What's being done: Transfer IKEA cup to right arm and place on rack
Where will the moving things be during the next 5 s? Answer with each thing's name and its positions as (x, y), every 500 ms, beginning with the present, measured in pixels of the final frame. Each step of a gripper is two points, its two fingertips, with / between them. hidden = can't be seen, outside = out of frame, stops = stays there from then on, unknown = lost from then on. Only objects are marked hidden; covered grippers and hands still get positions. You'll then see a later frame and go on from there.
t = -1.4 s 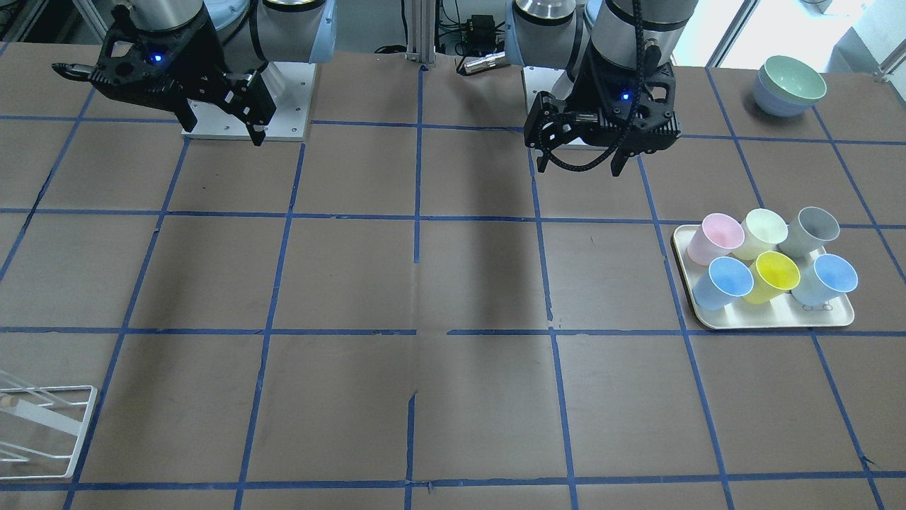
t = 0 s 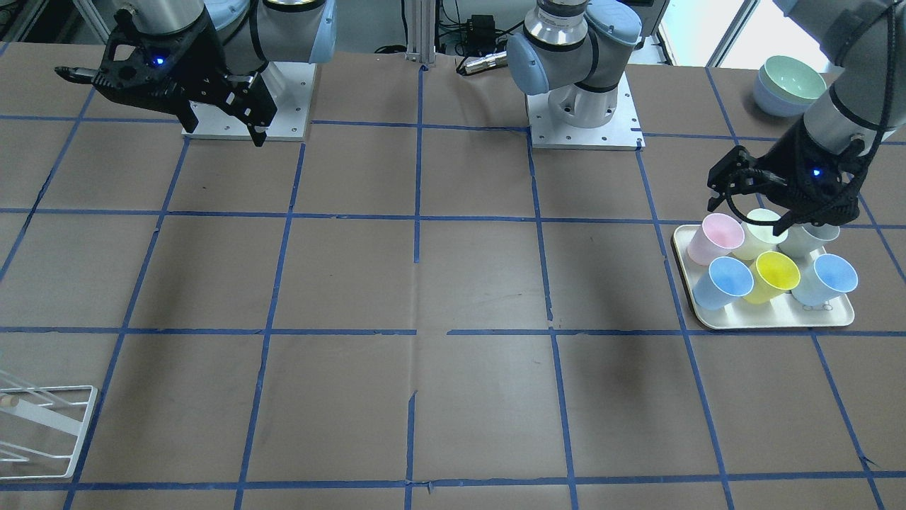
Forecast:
light blue cup: (722, 283) (722, 283) (722, 283) (722, 283) (718, 276) (715, 269) (662, 228) (587, 174) (513, 119) (450, 70) (418, 45)
robot's left gripper: (768, 229)/(709, 207) (784, 273)/(732, 244) (776, 299)/(729, 269) (761, 306)/(722, 279) (742, 298)/(737, 294) (748, 290)/(746, 289) (693, 243)/(692, 242) (605, 192)/(604, 191) (528, 138)/(528, 137) (467, 85)/(467, 83) (431, 66)/(431, 65)
robot's right gripper: (259, 141)/(198, 129) (262, 142)/(200, 130) (263, 143)/(202, 131) (279, 149)/(219, 141) (313, 143)/(257, 150) (366, 101)/(324, 131) (382, 56)/(362, 109) (371, 69)/(375, 125) (371, 82)/(378, 137) (370, 77)/(380, 133) (373, 66)/(384, 120)

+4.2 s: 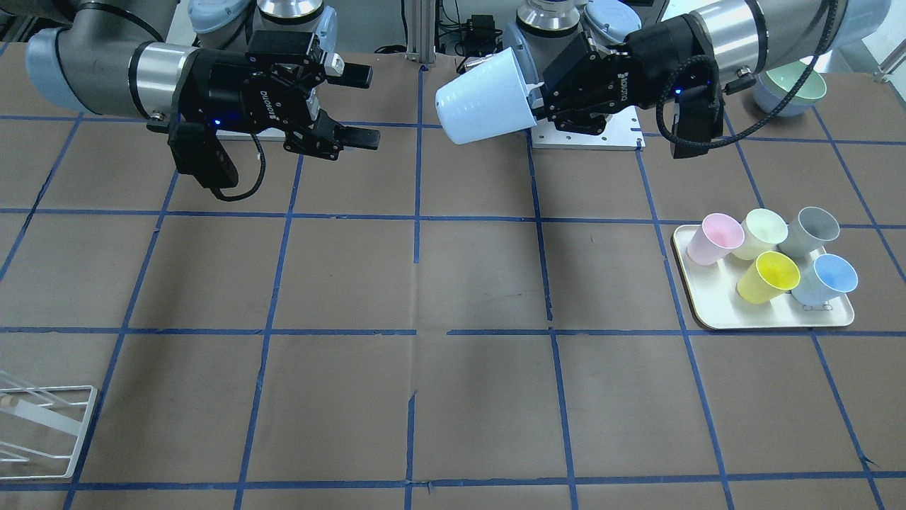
light blue cup: (486, 99) (428, 52) (415, 43) (408, 39) (403, 37) (404, 37) (407, 39) (398, 42) (382, 45) (287, 113) (212, 145)
robot's left gripper: (505, 117)/(504, 116) (451, 73)/(450, 72) (428, 63)/(427, 62) (426, 59)/(426, 58) (426, 58)/(426, 56) (427, 59)/(426, 57) (427, 60)/(426, 57) (440, 77)/(427, 36) (448, 81)/(431, 27) (479, 120)/(448, 82) (559, 166)/(510, 153)
robot's right gripper: (372, 81)/(379, 137) (371, 74)/(382, 130) (373, 59)/(385, 112) (376, 40)/(389, 85) (377, 23)/(391, 67) (380, 17)/(393, 59) (385, 23)/(396, 57) (386, 25)/(396, 55) (327, 44)/(343, 74) (258, 95)/(269, 117) (217, 130)/(199, 139)

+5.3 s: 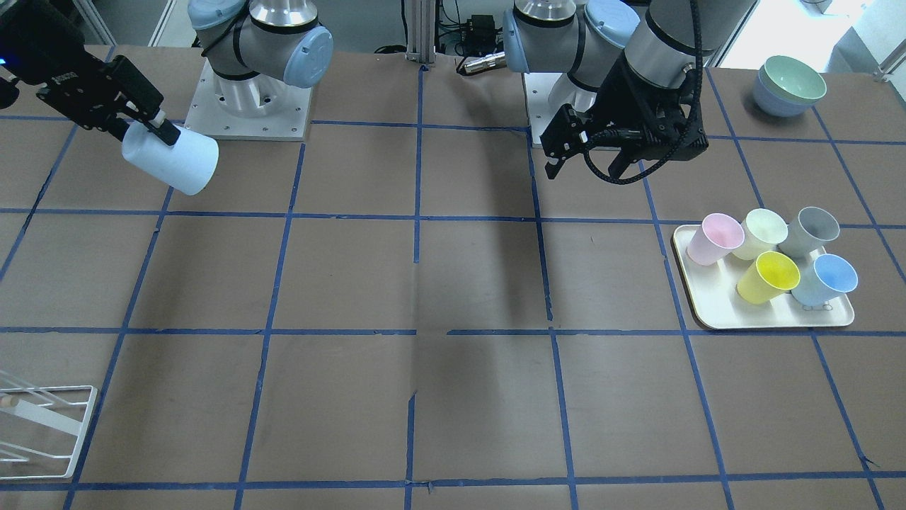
light blue cup: (171, 157) (117, 200) (63, 243) (29, 278) (14, 306) (0, 334) (4, 343) (9, 351) (14, 357) (19, 364) (21, 367)
robot's left gripper: (607, 177)/(550, 175) (636, 186)/(573, 189) (632, 196)/(566, 195) stops
robot's right gripper: (177, 140)/(145, 145) (114, 170)/(71, 169) (63, 229)/(12, 227) (19, 274)/outside outside outside outside (4, 333)/outside (14, 337)/outside (24, 342)/outside (25, 313)/outside

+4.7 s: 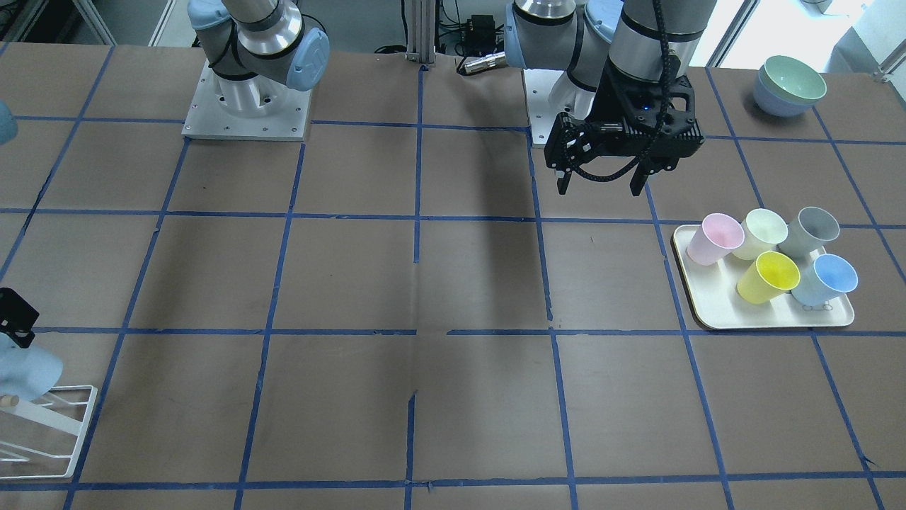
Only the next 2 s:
robot's right gripper: (24, 336)/outside (43, 271)/outside (130, 185)/(61, 178) (226, 152)/(159, 143) (248, 131)/(183, 122)

